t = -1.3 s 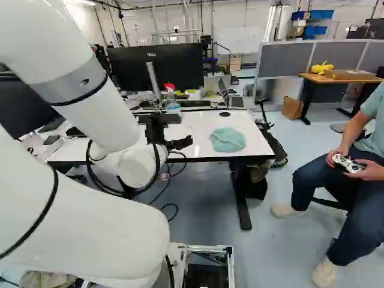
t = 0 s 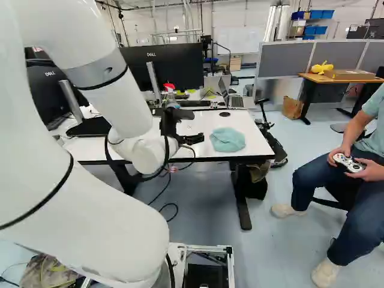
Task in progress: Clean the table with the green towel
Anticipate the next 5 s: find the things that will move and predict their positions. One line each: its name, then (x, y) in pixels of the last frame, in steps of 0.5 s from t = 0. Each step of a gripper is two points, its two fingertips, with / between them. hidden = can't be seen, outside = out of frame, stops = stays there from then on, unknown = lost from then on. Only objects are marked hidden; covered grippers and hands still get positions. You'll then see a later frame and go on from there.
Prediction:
robot's right gripper: (178, 133)/(203, 136) (187, 131)/(212, 134) (197, 128)/(221, 133) (205, 124)/(230, 130) (213, 123)/(238, 129) (217, 127)/(241, 133) (220, 132)/(244, 139) (226, 132)/(249, 139) (226, 132)/(249, 139) (225, 133)/(247, 140) (232, 136)/(240, 139)

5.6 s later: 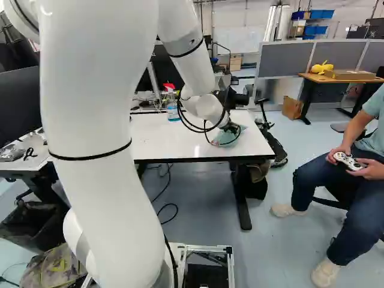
green towel: (229, 135) (229, 126) (224, 120) (216, 117) (208, 117) (200, 118) (192, 121) (191, 123) (191, 125) (190, 129) (189, 131)
robot's right gripper: (233, 133)/(238, 134) (233, 121)/(237, 123) (228, 117)/(232, 118) (220, 115)/(224, 115) (212, 113)/(216, 114) (204, 114)/(208, 114) (197, 117)/(201, 118) (196, 120)/(200, 121) (195, 120)/(199, 121) (194, 124)/(198, 125) (193, 125)/(197, 126)

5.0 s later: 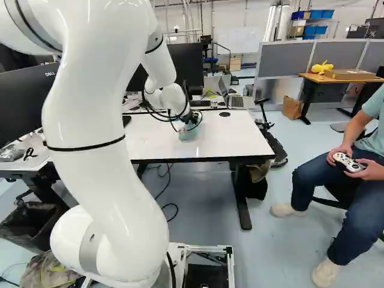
green towel: (189, 131) (188, 133) (188, 134) (188, 134) (189, 133) (191, 131) (189, 128) (184, 127) (180, 131) (182, 134) (188, 133)
robot's right gripper: (193, 125)/(197, 126) (192, 129)/(197, 129) (192, 130)/(196, 130) (192, 131)/(196, 131) (193, 131)/(197, 131) (197, 128)/(201, 128) (194, 124)/(198, 124) (187, 124)/(191, 124) (184, 127)/(187, 127) (185, 130)/(190, 130) (193, 130)/(197, 130)

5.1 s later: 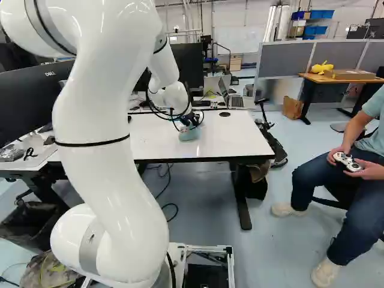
green towel: (189, 133) (190, 129) (186, 127) (181, 131) (183, 133) (183, 134) (179, 137) (177, 137) (178, 135) (184, 127) (184, 126)
robot's right gripper: (194, 129)/(198, 129) (195, 125)/(199, 125) (189, 124)/(193, 124) (185, 127)/(189, 126) (188, 130)/(192, 130) (187, 129)/(192, 129) (183, 131)/(187, 131) (179, 135)/(183, 135) (182, 132)/(187, 132) (187, 122)/(191, 122) (187, 121)/(191, 120)

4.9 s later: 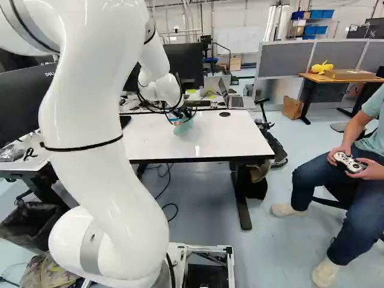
green towel: (184, 125) (184, 126) (185, 128) (185, 128) (185, 129) (183, 129) (179, 128) (181, 131) (183, 134) (185, 130) (185, 129)
robot's right gripper: (187, 120)/(191, 120) (188, 120)/(192, 120) (189, 122)/(193, 122) (189, 124)/(193, 124) (189, 126)/(193, 126) (189, 125)/(193, 125) (183, 125)/(187, 125) (182, 128)/(186, 128) (188, 130)/(192, 130) (192, 127)/(196, 127) (188, 124)/(192, 124)

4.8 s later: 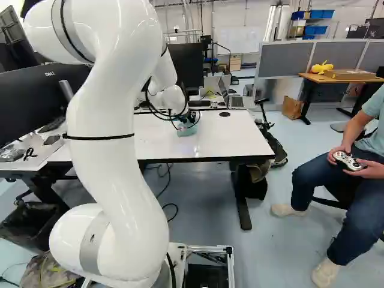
green towel: (187, 128) (182, 130) (177, 133) (178, 133) (180, 133) (180, 134) (178, 136) (176, 131) (169, 127) (160, 128) (155, 132)
robot's right gripper: (191, 125)/(195, 125) (184, 124)/(188, 124) (182, 128)/(186, 128) (186, 129)/(190, 129) (186, 126)/(190, 126) (183, 131)/(188, 131) (182, 133)/(186, 133) (179, 127)/(184, 126) (172, 122)/(176, 122) (163, 122)/(167, 121) (157, 126)/(161, 125)

